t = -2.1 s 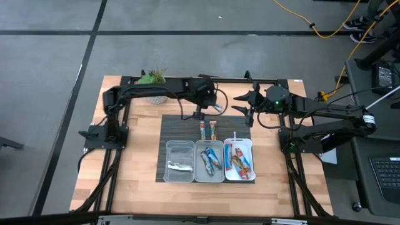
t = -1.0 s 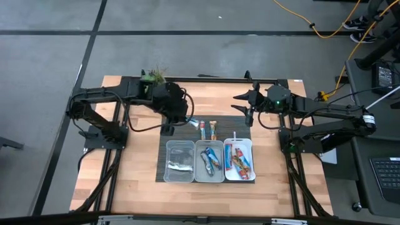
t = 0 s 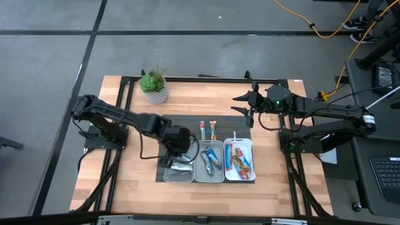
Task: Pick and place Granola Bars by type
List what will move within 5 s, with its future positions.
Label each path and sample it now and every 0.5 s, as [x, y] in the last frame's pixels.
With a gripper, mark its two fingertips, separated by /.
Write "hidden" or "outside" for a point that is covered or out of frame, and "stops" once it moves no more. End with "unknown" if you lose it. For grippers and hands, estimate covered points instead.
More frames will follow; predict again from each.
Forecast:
robot's left gripper: [182, 155]/[182, 155] [186, 157]/[186, 158] [181, 160]/[181, 160] [182, 156]/[180, 160] [189, 139]/[189, 144] [194, 123]/[194, 128] [197, 122]/[195, 127] [201, 125]/[198, 128] [205, 125]/[198, 131] [205, 127]/[199, 132] [204, 126]/[203, 128]

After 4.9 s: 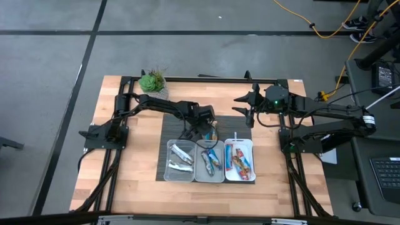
blue and red granola bar: [206, 131] [208, 117] [210, 104] [211, 96] [213, 94] [215, 93] [219, 96] [227, 107] [235, 124] [245, 154] [242, 161]
robot's left gripper: [204, 128]/[202, 130] [200, 117]/[199, 118] [205, 101]/[205, 102] [210, 91]/[210, 92] [212, 89]/[212, 90] [212, 89]/[212, 90] [211, 90]/[211, 92] [197, 90]/[197, 98] [187, 95]/[187, 103] [187, 102]/[188, 110] [189, 102]/[189, 110]
robot's right gripper: [232, 108]/[234, 100] [233, 109]/[234, 101] [232, 110]/[234, 103] [231, 104]/[232, 95] [221, 102]/[223, 89] [219, 99]/[221, 90] [220, 96]/[220, 93] [224, 99]/[224, 97] [239, 124]/[239, 122] [250, 154]/[250, 152] [246, 162]/[246, 160]

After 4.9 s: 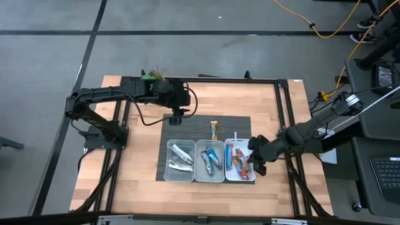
blue and red granola bar: [243, 161] [238, 162] [236, 159] stops
gold and blue granola bar: [214, 131] [214, 131] [214, 131] [214, 131] [214, 131] [214, 131] [214, 130] [222, 122] [234, 108] [235, 102] [227, 101]
robot's left gripper: [189, 102]/[189, 110] [190, 104]/[189, 112] [190, 104]/[189, 111] [190, 104]/[190, 111] [190, 104]/[189, 111] [190, 104]/[189, 111] [190, 104]/[189, 111] [190, 104]/[189, 111] [188, 102]/[187, 109] [197, 101]/[197, 108] [210, 97]/[210, 104]
robot's right gripper: [247, 162]/[248, 160] [242, 162]/[244, 157] [238, 146]/[240, 136] [218, 121]/[223, 114] [212, 130]/[218, 125] [212, 133]/[219, 128] [211, 129]/[213, 127] [216, 120]/[216, 120] [234, 103]/[234, 103] [232, 101]/[232, 101] [226, 98]/[226, 98]

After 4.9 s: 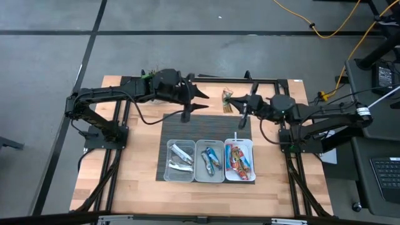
gold and blue granola bar: [227, 101] [225, 101] [225, 101] [223, 100] [221, 99] [210, 104] [195, 108] [175, 108] [171, 116] [176, 137] [177, 152]
robot's left gripper: [208, 98]/[208, 106] [217, 99]/[216, 109] [222, 100]/[221, 112] [223, 98]/[222, 109] [222, 104]/[221, 107] [216, 108]/[216, 109] [196, 117]/[196, 118] [177, 113]/[177, 113] [175, 122]/[175, 123] [179, 145]/[179, 145] [178, 161]/[178, 162]
robot's right gripper: [227, 99]/[227, 99] [225, 99]/[225, 99] [224, 99]/[224, 99] [223, 98]/[223, 98] [221, 98]/[221, 98] [222, 104]/[222, 100] [236, 100]/[238, 95] [235, 102]/[236, 96] stops

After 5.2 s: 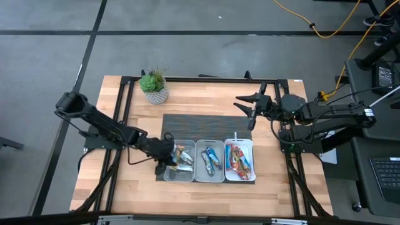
gold and blue granola bar: [177, 157] [177, 156] [178, 156] [178, 159] [179, 168] [177, 168] [176, 163] stops
robot's left gripper: [177, 164]/[177, 164] [177, 163]/[177, 164] [178, 163]/[178, 166] [178, 164]/[178, 170] [174, 169]/[173, 175] [180, 160]/[180, 165] [189, 145]/[189, 150] [184, 118]/[179, 125] [165, 103]/[164, 110] [169, 120]/[168, 128] [167, 121]/[167, 128]

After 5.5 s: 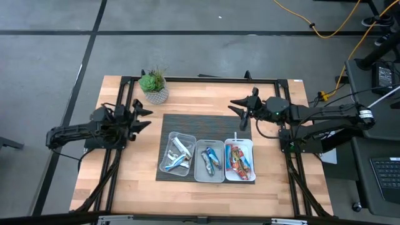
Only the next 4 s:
robot's right gripper: [228, 106]/[230, 101] [228, 106]/[230, 102] [232, 110]/[234, 105] [264, 133]/[263, 128] [282, 118]/[281, 113] [275, 127]/[273, 122] [258, 138]/[256, 134] [254, 138]/[253, 133] [253, 139]/[252, 134]

